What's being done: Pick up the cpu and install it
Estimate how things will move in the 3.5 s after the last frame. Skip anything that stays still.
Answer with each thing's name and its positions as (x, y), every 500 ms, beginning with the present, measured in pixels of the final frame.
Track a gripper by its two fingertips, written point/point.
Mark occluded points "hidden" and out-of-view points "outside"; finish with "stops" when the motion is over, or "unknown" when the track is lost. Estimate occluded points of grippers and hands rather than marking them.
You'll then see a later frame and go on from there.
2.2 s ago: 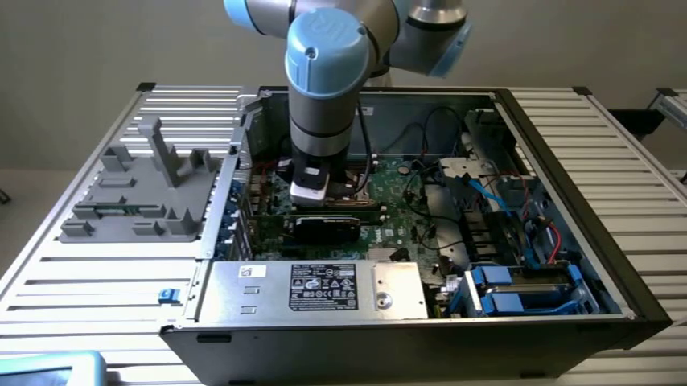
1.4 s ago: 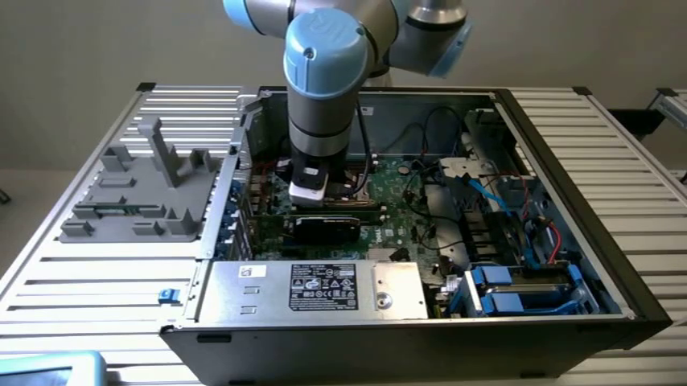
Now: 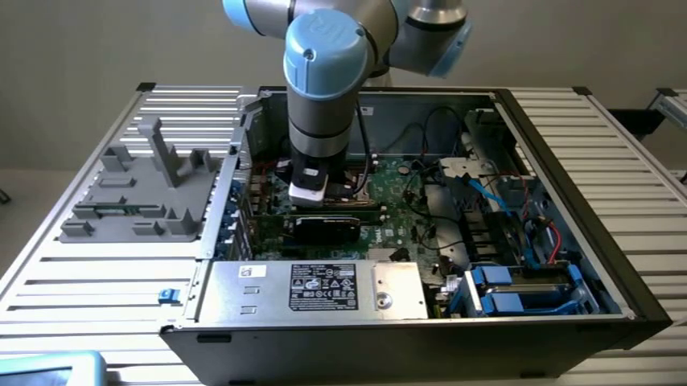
gripper: (315, 201)/(316, 201) (315, 201)/(316, 201) (315, 200)/(316, 200) (315, 191)/(315, 191) (316, 182)/(316, 182) (317, 171)/(317, 171) (319, 161)/(319, 161) (320, 154)/(320, 154)

